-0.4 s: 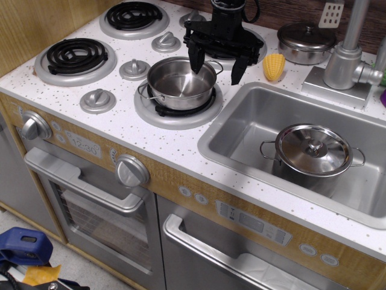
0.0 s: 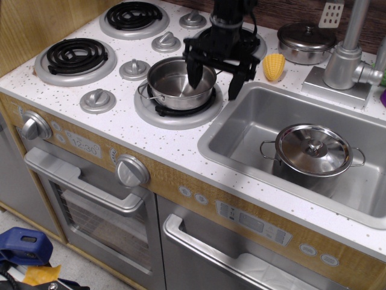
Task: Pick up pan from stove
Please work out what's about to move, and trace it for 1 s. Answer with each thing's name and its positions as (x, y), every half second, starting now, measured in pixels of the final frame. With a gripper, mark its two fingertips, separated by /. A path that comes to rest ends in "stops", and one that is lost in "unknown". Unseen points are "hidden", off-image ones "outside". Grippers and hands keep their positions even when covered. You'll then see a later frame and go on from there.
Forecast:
black robot gripper: (194, 89)/(232, 100) (196, 94)/(225, 106) (204, 88)/(210, 95)

